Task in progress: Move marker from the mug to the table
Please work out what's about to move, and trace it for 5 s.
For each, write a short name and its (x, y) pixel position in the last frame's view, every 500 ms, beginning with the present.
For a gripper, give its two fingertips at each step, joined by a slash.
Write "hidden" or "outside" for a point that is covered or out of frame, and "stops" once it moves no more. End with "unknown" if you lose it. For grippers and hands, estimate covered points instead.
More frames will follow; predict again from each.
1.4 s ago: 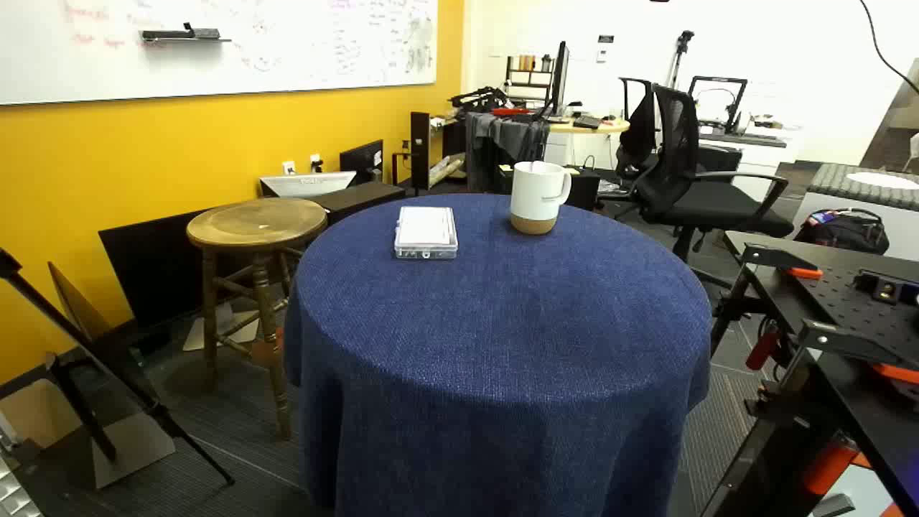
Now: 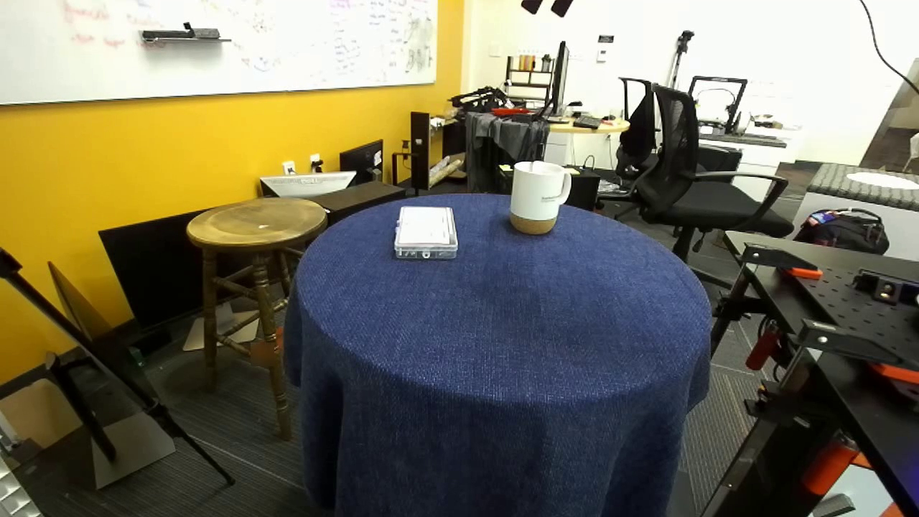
gripper: (554, 13)/(528, 10) (561, 30)/(523, 27) (561, 30)/(520, 26) (564, 37)/(515, 25) (566, 75)/(514, 62) (545, 116)/(497, 102) (530, 135)/(484, 124) (536, 149)/(491, 137) (554, 154)/(508, 143) (568, 155)/(525, 147) (555, 155)/(538, 152)

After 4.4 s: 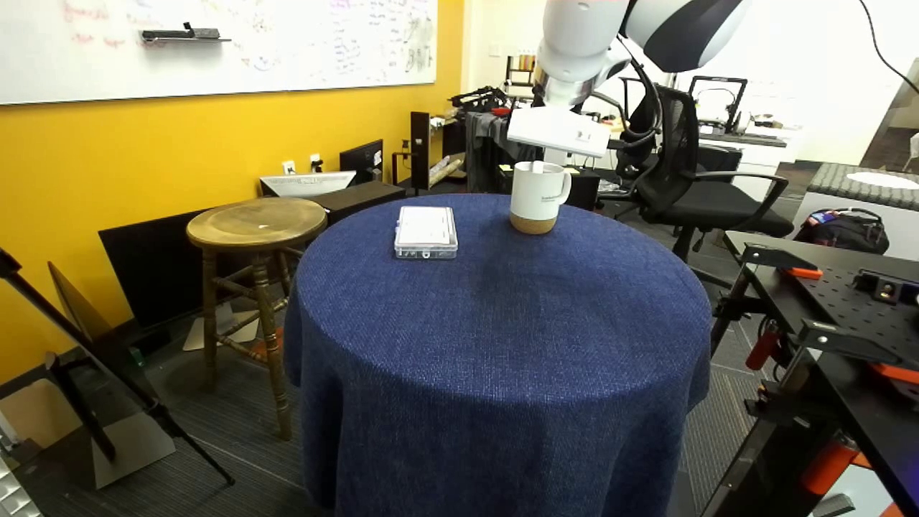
white marker with black cap: (534, 187) (537, 187) (539, 184) (551, 152) (553, 106) (524, 96) (486, 106) (459, 128) (462, 180) (492, 274) (505, 313)
gripper: (567, 154)/(522, 146) (558, 155)/(536, 151) (551, 154)/(541, 152) (561, 121)/(550, 120) (569, 66)/(557, 64) (536, 55)/(524, 52) (490, 66)/(478, 62) (443, 81)/(431, 75) (427, 132)/(418, 129) (456, 225)/(451, 229) (487, 253)/(478, 272)

